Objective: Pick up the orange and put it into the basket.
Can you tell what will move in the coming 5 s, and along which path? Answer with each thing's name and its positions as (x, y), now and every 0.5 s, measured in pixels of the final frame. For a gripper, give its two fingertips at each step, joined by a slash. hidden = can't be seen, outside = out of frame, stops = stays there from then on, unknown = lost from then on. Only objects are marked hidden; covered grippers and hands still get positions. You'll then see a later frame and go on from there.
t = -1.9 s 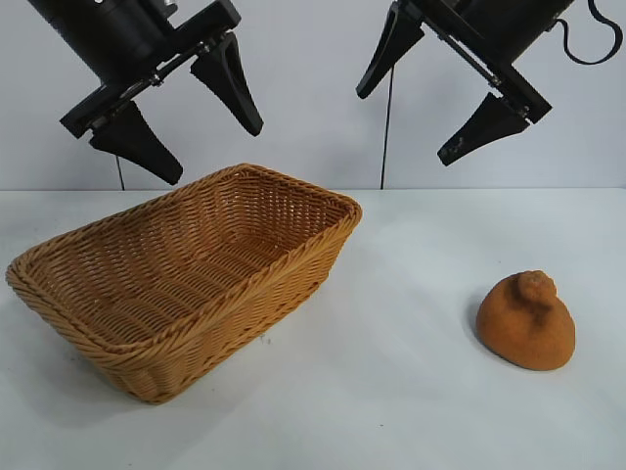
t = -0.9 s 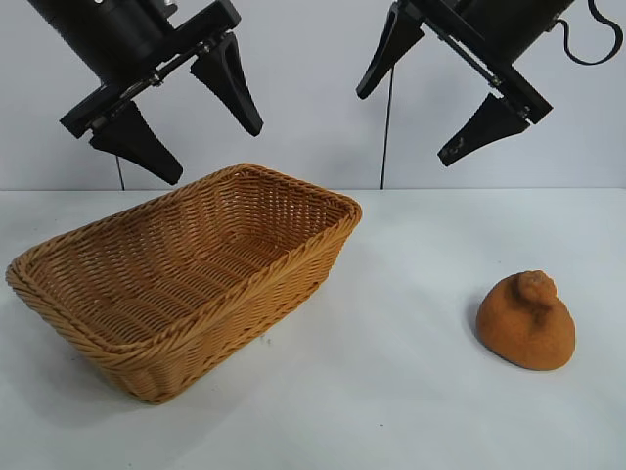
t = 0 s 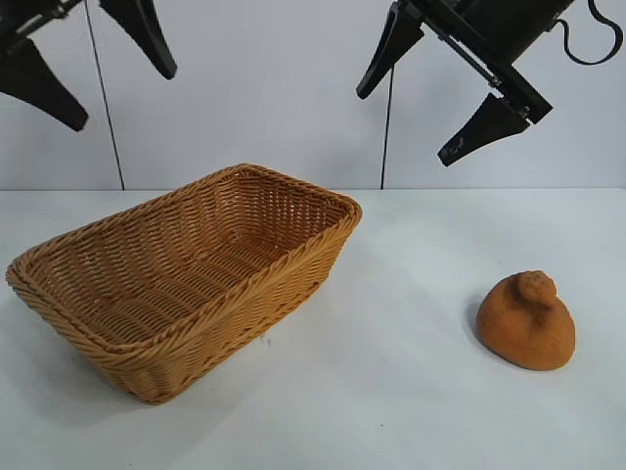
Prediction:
brown wicker basket: (184, 280) (184, 280) (184, 280) (184, 280) (193, 274) (231, 248) (252, 247) (256, 275) (258, 297) stops
robot's left gripper: (32, 151)/(100, 119) (1, 303)/(67, 252) (12, 335)/(70, 278) (39, 378)/(85, 330) (66, 342)/(74, 335) (112, 249)/(120, 245) (135, 256)/(143, 254) (140, 283)/(156, 278) (118, 255)/(172, 240) (31, 156)/(91, 157) outside

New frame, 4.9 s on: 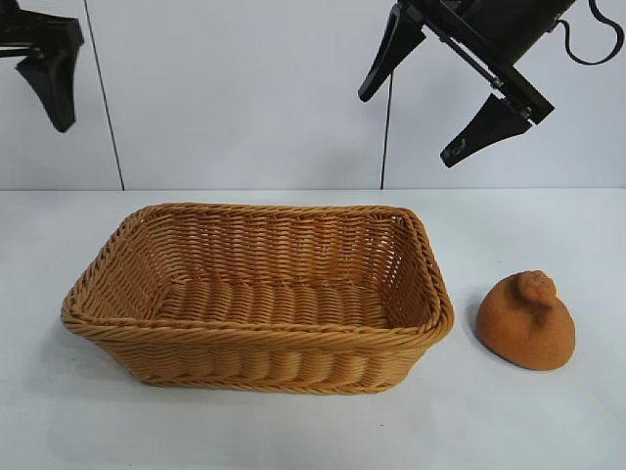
orange with knobby top: (525, 322) (525, 322) (525, 322) (525, 322) (525, 322) (526, 323) (527, 324) (514, 308) (446, 228) (377, 148) (292, 217)
robot's right gripper: (377, 120)/(429, 157) (385, 128)/(438, 162) (386, 128)/(439, 162) (389, 124)/(442, 158) (497, 111)/(563, 117) (551, 266)/(623, 263) (516, 326)/(581, 325) (543, 299)/(548, 299) (485, 144)/(490, 145) (295, 165)/(300, 166) (252, 286)/(267, 285)

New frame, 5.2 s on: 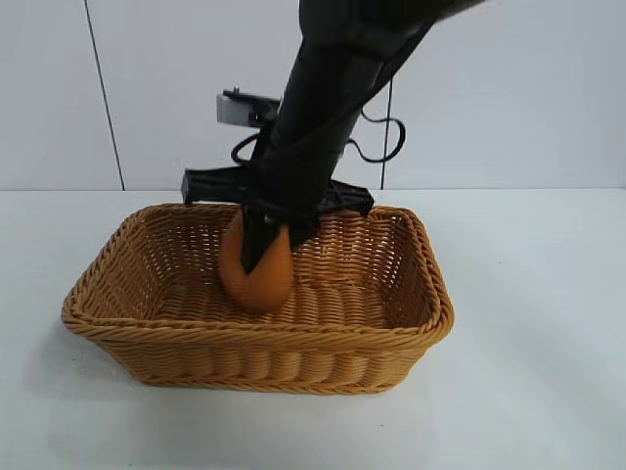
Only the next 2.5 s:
orange with knobby top: (256, 259) (263, 292) stops
robot's right gripper: (237, 293)/(286, 289) (241, 176)/(303, 170) (393, 120)/(449, 117) (535, 126)/(595, 130) outside outside

